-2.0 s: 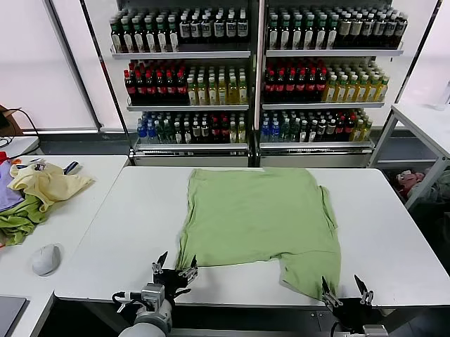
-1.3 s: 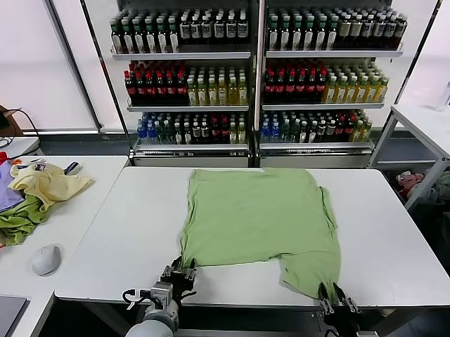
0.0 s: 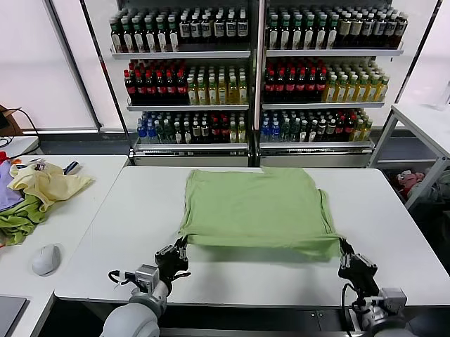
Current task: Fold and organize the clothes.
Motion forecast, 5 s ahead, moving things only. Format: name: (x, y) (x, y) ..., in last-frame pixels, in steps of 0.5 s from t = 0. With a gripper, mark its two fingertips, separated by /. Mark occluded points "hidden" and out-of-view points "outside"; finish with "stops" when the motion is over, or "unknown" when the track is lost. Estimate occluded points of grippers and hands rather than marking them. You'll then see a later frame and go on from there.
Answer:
green shirt: (259, 213) (259, 206) (258, 204) (257, 204) (257, 204) (257, 204) (257, 206) (256, 212) (258, 228) (260, 241) (260, 242)
robot's left gripper: (187, 235)/(189, 235) (193, 222)/(195, 222) (193, 216)/(195, 216) (185, 215)/(193, 218) (172, 220)/(195, 226) (175, 223)/(195, 228) (185, 228)/(191, 229) (182, 236)/(184, 236) (180, 260)/(182, 260) (168, 259)/(180, 262) (160, 231)/(188, 238)
robot's right gripper: (340, 224)/(338, 224) (332, 206)/(330, 207) (321, 206)/(319, 206) (331, 211)/(317, 212) (349, 222)/(321, 223) (335, 232)/(318, 232) (326, 235)/(323, 235) (332, 244)/(330, 244) (344, 264)/(340, 264) (362, 247)/(340, 250) (356, 215)/(326, 217)

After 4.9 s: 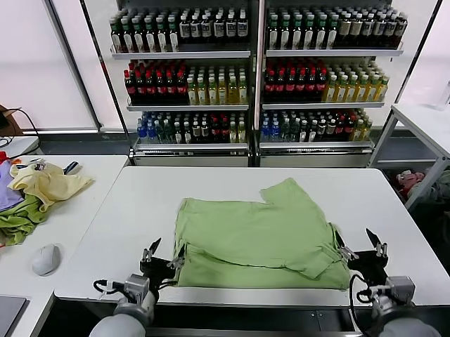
green shirt: (260, 242) (260, 242) (260, 242) (259, 241) (257, 240) (257, 240) (258, 240) (258, 241) (257, 247) (256, 252) (252, 254)
robot's left gripper: (160, 237)/(186, 243) (167, 212)/(193, 217) (172, 199)/(196, 204) (175, 202)/(197, 206) (179, 207)/(194, 209) (183, 213)/(185, 213) (182, 211)/(184, 211) (186, 215)/(188, 215) (185, 233)/(186, 234) (175, 235)/(189, 240) (166, 241)/(193, 245)
robot's right gripper: (360, 221)/(329, 223) (336, 197)/(310, 199) (319, 186)/(296, 188) (310, 188)/(288, 190) (301, 196)/(290, 196) (296, 199)/(294, 199) (303, 191)/(301, 191) (322, 200)/(320, 200) (328, 224)/(325, 224) (337, 234)/(318, 235) (345, 239)/(316, 241)

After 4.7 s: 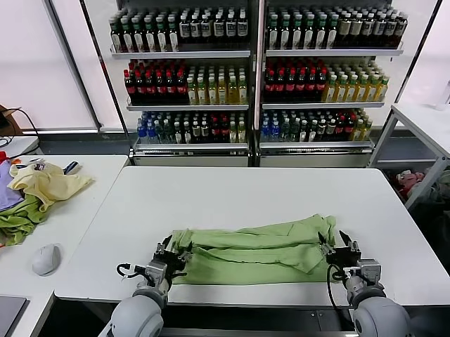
green shirt: (255, 254) (250, 254) (246, 254) (210, 249) (179, 244) (196, 244) (210, 243) (210, 246) (210, 246) (201, 243) (177, 236)
robot's left gripper: (171, 237)/(193, 243) (169, 247)/(191, 249) (173, 252)/(179, 252) (135, 242)/(137, 242) (108, 213)/(111, 213) (165, 209)/(168, 208) (213, 215)/(216, 215) (221, 222)/(239, 222) (170, 224)/(196, 223) (164, 240)/(188, 239) (174, 242)/(182, 242)
robot's right gripper: (342, 237)/(317, 239) (345, 238)/(316, 241) (345, 236)/(316, 239) (345, 233)/(316, 235) (343, 230)/(313, 233) (341, 229)/(312, 232) (339, 226)/(310, 230) (338, 224)/(310, 228) (338, 225)/(309, 228) (340, 224)/(311, 227) (342, 223)/(313, 226)

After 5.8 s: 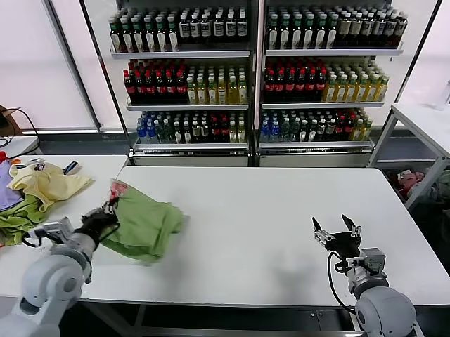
green shirt: (139, 224) (164, 225) (189, 227) (207, 228) (213, 230) (219, 232) (233, 224) (248, 215) (258, 212) stops
robot's left gripper: (117, 199)/(119, 198) (147, 194)/(150, 194) (212, 212)/(214, 212) (240, 212)/(253, 215) (200, 208)/(228, 211) (164, 214)/(193, 215) (158, 217)/(188, 218) (162, 217)/(192, 219) (165, 220)/(195, 222) (165, 220)/(196, 222) (160, 218)/(192, 221)
robot's right gripper: (341, 218)/(312, 222) (338, 217)/(308, 220) (342, 217)/(312, 220) (339, 216)/(309, 218) (305, 223)/(278, 226) (266, 239)/(240, 243) (253, 237)/(241, 239) (277, 216)/(274, 216) (302, 194)/(289, 199) (338, 198)/(309, 203) (354, 213)/(322, 218)

